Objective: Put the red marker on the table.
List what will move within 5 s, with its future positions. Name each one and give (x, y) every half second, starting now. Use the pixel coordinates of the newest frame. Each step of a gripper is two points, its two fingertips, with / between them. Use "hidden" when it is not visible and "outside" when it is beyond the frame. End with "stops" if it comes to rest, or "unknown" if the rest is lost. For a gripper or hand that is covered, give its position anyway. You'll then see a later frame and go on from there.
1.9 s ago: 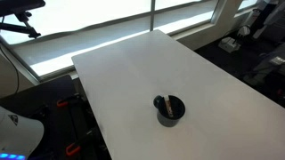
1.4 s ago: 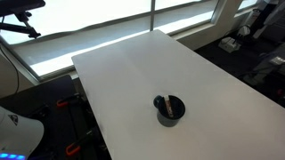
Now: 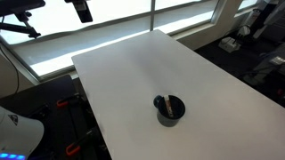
gripper: (89, 20)/(87, 0) (105, 45)/(98, 23) (125, 75)/(105, 55) (125, 87)/(99, 70) (126, 88)/(99, 72) (149, 117)/(118, 104) (181, 122)/(147, 117) (194, 102)/(163, 102) (195, 96)/(164, 96) (197, 98)/(166, 98) (215, 100)/(185, 104)

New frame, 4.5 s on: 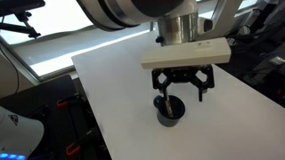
red marker: (169, 109) (169, 109) (169, 109) (169, 109) (169, 109) (171, 108) (176, 106) (176, 106) (177, 105) (180, 102) (189, 91)
dark teal mug: (170, 111) (170, 111) (170, 111) (170, 111) (170, 111) (172, 110) (176, 107) (177, 107) (178, 107) (179, 108) (180, 110)
gripper: (199, 98)/(168, 98) (214, 100)/(185, 103) (198, 91)/(174, 96) (185, 94)/(164, 99) (179, 101)/(165, 103) (182, 102)/(171, 104) (188, 100)/(176, 103) (187, 98)/(176, 102) (180, 99)/(174, 101) (178, 100)/(175, 101) (187, 93)/(183, 94)

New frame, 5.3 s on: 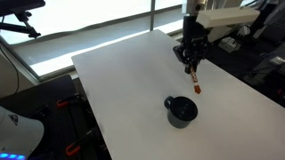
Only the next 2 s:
red marker: (195, 80) (191, 53) (180, 62) (176, 70) (173, 78)
gripper: (193, 71)/(189, 72) (187, 45)/(185, 46) (176, 56)/(175, 57) (171, 69)/(171, 70) (175, 69)/(172, 72)

